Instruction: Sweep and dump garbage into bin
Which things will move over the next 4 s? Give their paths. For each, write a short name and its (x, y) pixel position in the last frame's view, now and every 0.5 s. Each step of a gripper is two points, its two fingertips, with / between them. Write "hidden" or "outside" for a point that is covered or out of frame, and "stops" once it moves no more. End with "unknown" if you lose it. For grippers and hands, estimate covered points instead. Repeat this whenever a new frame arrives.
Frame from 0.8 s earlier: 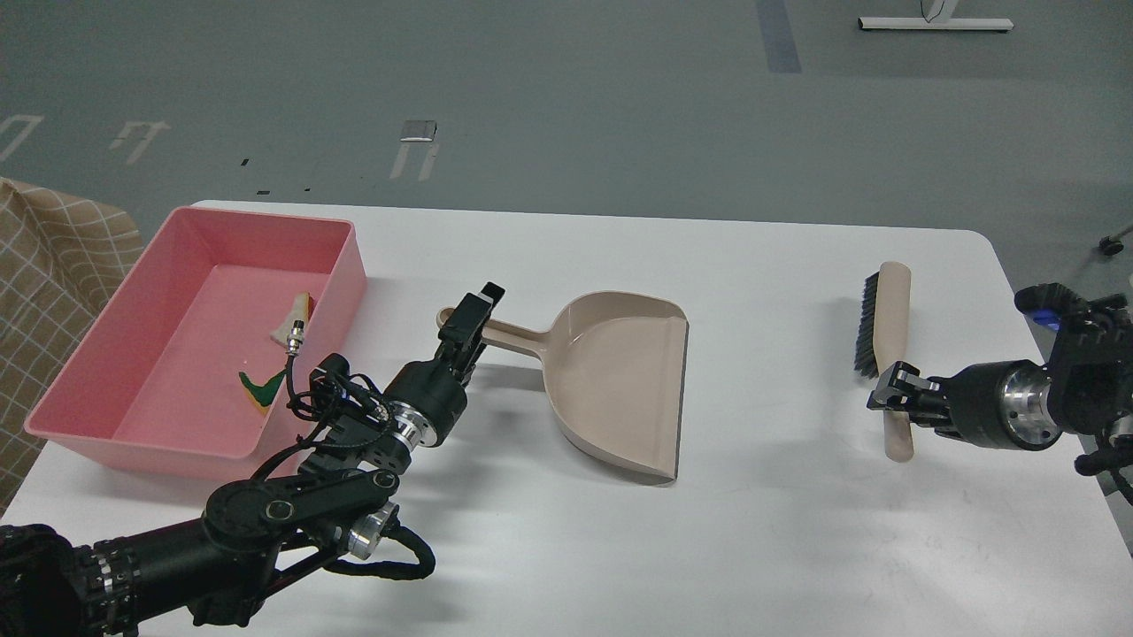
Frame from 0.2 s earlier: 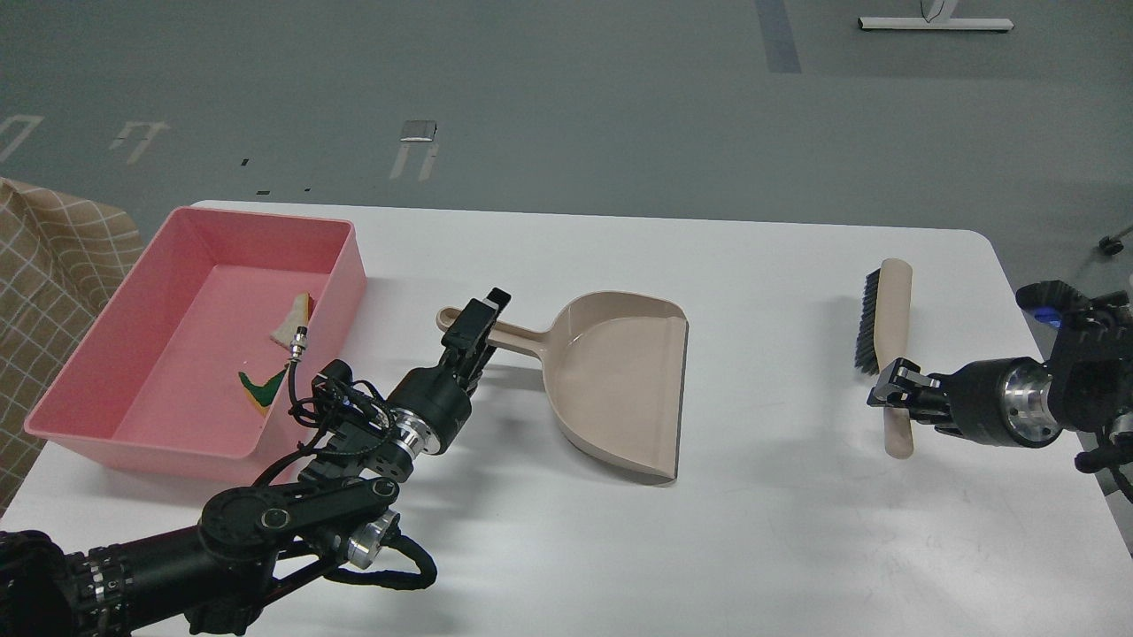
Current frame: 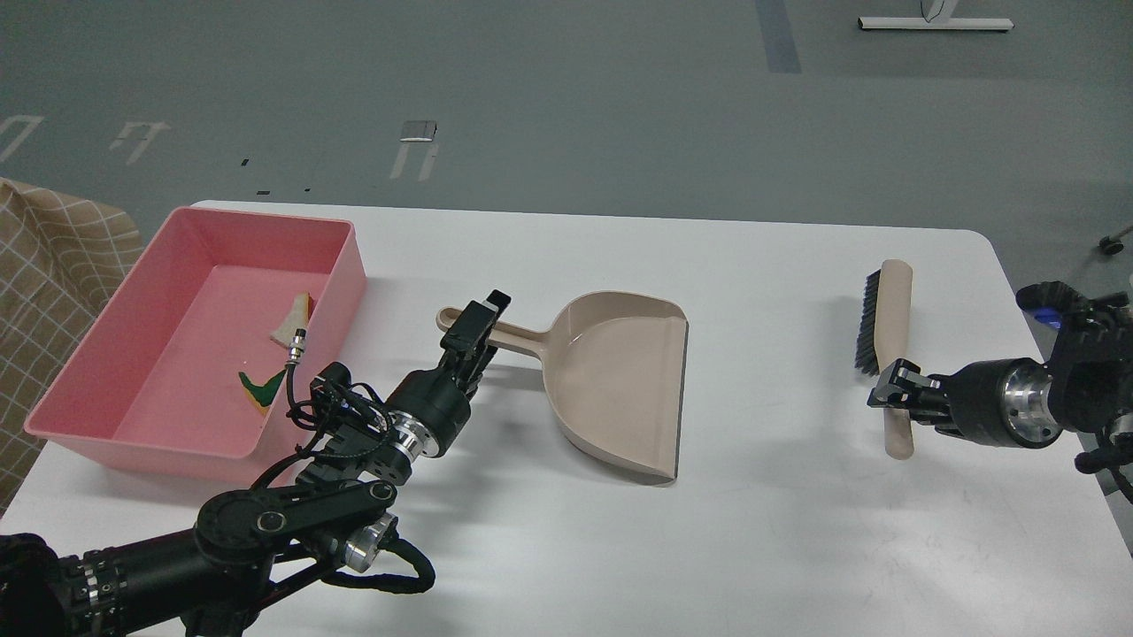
beige hand brush: (887, 347) (862, 359) stops
robot's left gripper: (506, 296)/(496, 342) (499, 299)/(490, 345) (470, 313)/(461, 360) (482, 316)/(478, 366) (481, 285)/(481, 337) (466, 50)/(478, 124) outside outside outside/(510, 40)
robot's right gripper: (855, 384)/(917, 423) (855, 382)/(917, 421) (859, 381)/(921, 420) (881, 368)/(944, 408) (884, 257)/(941, 300) (924, 75)/(938, 155) outside/(941, 10) outside/(857, 11) (811, 54)/(747, 120)

